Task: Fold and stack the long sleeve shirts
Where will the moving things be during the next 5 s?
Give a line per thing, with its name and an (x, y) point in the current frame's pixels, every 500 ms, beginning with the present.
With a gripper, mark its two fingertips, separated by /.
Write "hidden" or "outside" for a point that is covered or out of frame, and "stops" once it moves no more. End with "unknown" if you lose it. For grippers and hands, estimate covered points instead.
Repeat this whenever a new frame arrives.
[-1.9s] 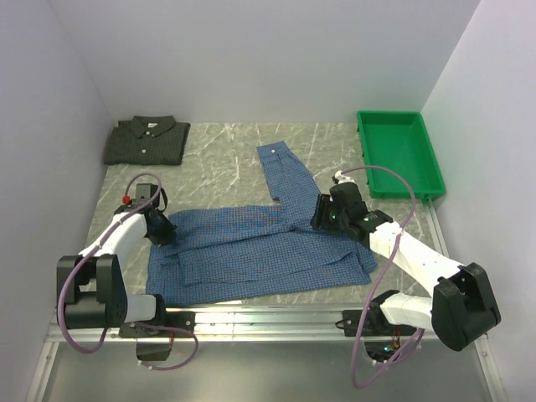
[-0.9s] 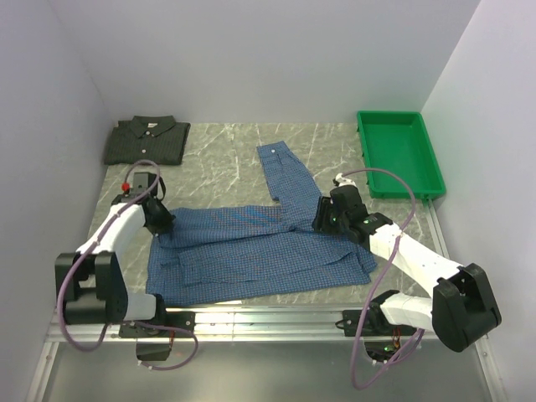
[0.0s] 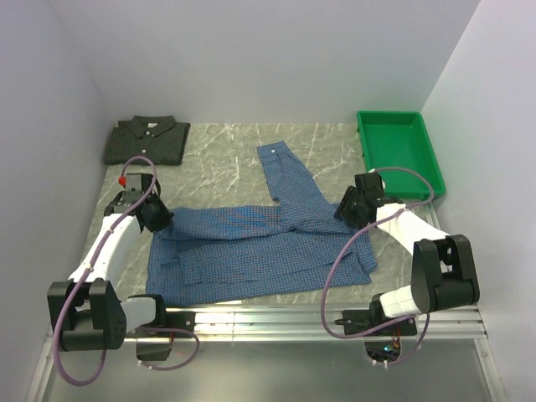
robot's left gripper: (171, 222)/(171, 222) (171, 223)/(171, 223) (171, 224)/(171, 224) (171, 225)/(171, 225) (171, 225)/(171, 225) (171, 225)/(171, 225) (167, 199)/(167, 199) (165, 190)/(165, 190) (159, 190)/(159, 190) (161, 234)/(161, 234) (160, 237)/(163, 232)
robot's right gripper: (336, 216)/(348, 223) (333, 215)/(336, 216) (339, 221)/(342, 222) (330, 219)/(337, 222) (336, 224)/(343, 226) (337, 223)/(337, 223) (346, 179)/(346, 179) (346, 168)/(346, 168) (343, 194)/(343, 194) (341, 224)/(341, 224) (342, 225)/(342, 225)

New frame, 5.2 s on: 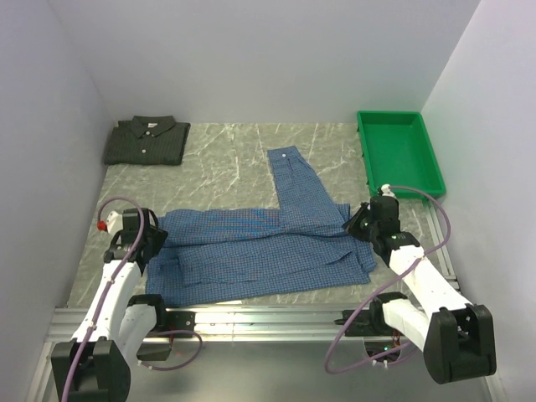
robot's left gripper: (160, 241)/(163, 234) (155, 226)/(166, 209) (176, 225)/(180, 218) (161, 244)/(163, 235) (156, 219)/(166, 205) (171, 224)/(178, 216) (165, 229)/(169, 225) (143, 226)/(163, 205) (138, 222)/(161, 203) stops
robot's right gripper: (344, 225)/(344, 225) (340, 220)/(351, 226) (313, 217)/(323, 225) (322, 224)/(332, 233) (324, 220)/(336, 226) (323, 224)/(335, 231) (326, 225)/(339, 232) (323, 168)/(337, 171) (312, 167)/(326, 168) (308, 175)/(322, 177) (306, 180)/(306, 180)

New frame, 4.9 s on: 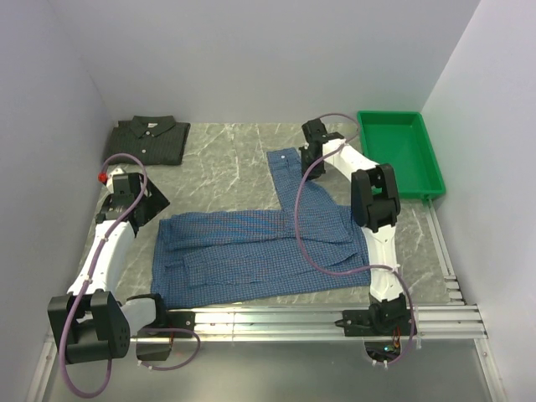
blue checked long sleeve shirt: (269, 243) (267, 249) (265, 253) stops
robot's left gripper: (139, 222)/(163, 204) (141, 220)/(164, 202) (150, 219)/(172, 202) (194, 227)/(219, 218) (237, 240)/(262, 244) (240, 233)/(265, 238) (240, 234)/(266, 239) (245, 233)/(269, 242) (246, 235)/(269, 244) (248, 235)/(271, 245) (263, 236)/(277, 254)
robot's right gripper: (305, 180)/(307, 180) (307, 178)/(307, 178) (266, 270)/(266, 269) (265, 270)/(279, 254) (300, 237)/(315, 233) (299, 267)/(312, 265) (302, 263)/(303, 263) (305, 262)/(306, 262) (296, 262)/(308, 261) (301, 261)/(301, 261) (295, 244)/(295, 244)

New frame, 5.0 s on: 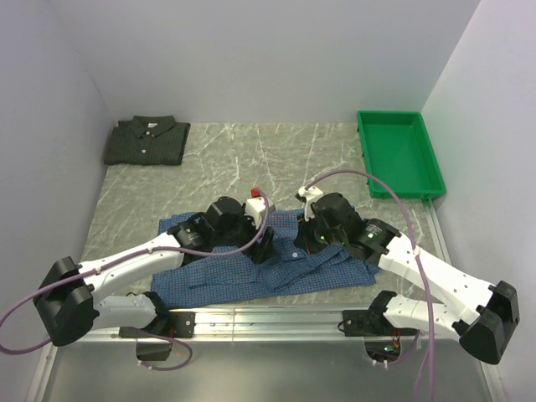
robot's left gripper: (263, 236)/(277, 253) (275, 233)/(280, 254) (277, 238)/(281, 261) (280, 246)/(282, 258) (274, 265)/(274, 265) (270, 278)/(270, 278) (281, 292)/(281, 292) (303, 293)/(303, 293) (276, 228)/(276, 228) (223, 222)/(224, 221) (206, 242)/(211, 237)
robot's right gripper: (295, 244)/(295, 244) (289, 250)/(289, 250) (285, 248)/(285, 248) (284, 249)/(284, 249) (286, 244)/(298, 233) (306, 218)/(320, 215) (306, 238)/(315, 236) (304, 239)/(313, 237) (313, 218)/(325, 217) (316, 225)/(328, 225) (310, 229)/(321, 228)

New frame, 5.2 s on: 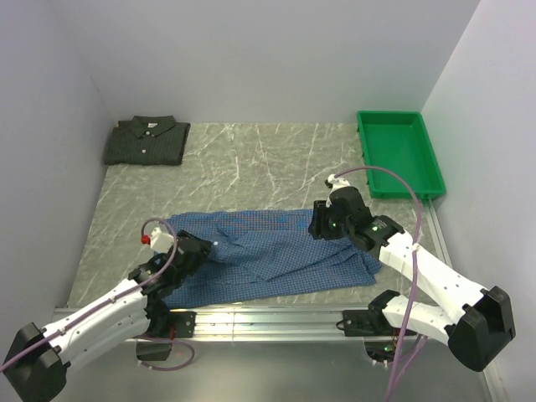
blue checked long sleeve shirt: (264, 255) (264, 255) (264, 255) (264, 255) (263, 255) (263, 255) (263, 255) (263, 255) (260, 253) (252, 246) (246, 246)
robot's left gripper: (200, 256)/(210, 243) (195, 239)/(216, 224) (206, 230)/(223, 219) (219, 226)/(219, 226) (204, 225)/(206, 224) (188, 229)/(203, 219) (235, 230)/(249, 226) (223, 233)/(240, 227) (211, 214)/(229, 208) (200, 225)/(213, 214) (196, 247)/(211, 233)
robot's right gripper: (309, 229)/(321, 228) (309, 229)/(321, 228) (311, 230)/(322, 229) (311, 232)/(322, 231) (310, 233)/(321, 232) (300, 233)/(315, 233) (312, 241)/(323, 245) (323, 243)/(334, 249) (314, 255)/(326, 260) (302, 222)/(313, 226) (287, 170)/(299, 171)

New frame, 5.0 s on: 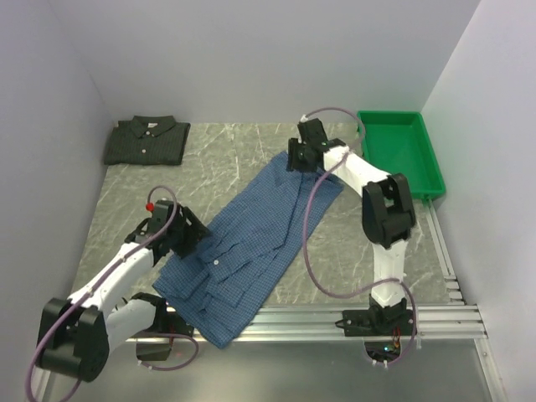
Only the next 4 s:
blue checked long sleeve shirt: (246, 246) (246, 246) (246, 246) (246, 246) (246, 246) (245, 247) (242, 250) (246, 243) (261, 228)
robot's left gripper: (196, 247)/(211, 233) (237, 225)/(248, 220) (236, 247)/(245, 244) (236, 247)/(246, 243) (236, 247)/(246, 243) (232, 248)/(245, 243) (224, 218)/(239, 212) (230, 218)/(243, 213) (250, 201)/(261, 190)
robot's right gripper: (287, 170)/(299, 171) (272, 204)/(280, 206) (271, 212)/(277, 215) (294, 186)/(300, 190) (267, 228)/(273, 229) (294, 233)/(301, 236) (301, 214)/(306, 216) (299, 213)/(306, 215) (296, 177)/(304, 179)

